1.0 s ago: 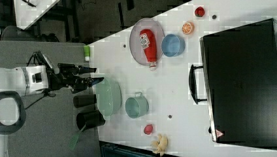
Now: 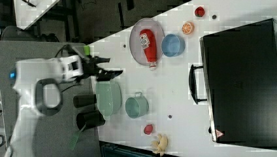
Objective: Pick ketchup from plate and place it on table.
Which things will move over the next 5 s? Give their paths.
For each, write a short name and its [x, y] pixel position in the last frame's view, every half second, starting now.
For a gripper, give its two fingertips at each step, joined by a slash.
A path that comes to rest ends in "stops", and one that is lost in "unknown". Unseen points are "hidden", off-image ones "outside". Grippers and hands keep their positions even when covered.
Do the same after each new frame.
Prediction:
red ketchup bottle: [149, 48] [149, 48] [149, 48] [149, 46] [149, 44] [148, 44] [144, 47] [123, 51] [132, 70] [150, 85] [168, 87]
black two-finger gripper: [123, 72]/[110, 60] [142, 62]/[134, 59] [151, 53]/[145, 53] [154, 48]/[148, 49] [157, 45]/[150, 46] [157, 45]/[150, 47] [152, 49]/[146, 50] [132, 54]/[126, 55] [141, 73]/[134, 73] [155, 88]/[149, 87] [167, 90]/[160, 88]

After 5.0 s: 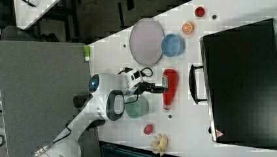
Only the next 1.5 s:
black two-finger gripper: [168, 90]/[161, 88] [160, 90]/[149, 83] [136, 89]/[124, 77] [110, 87]/[98, 72]

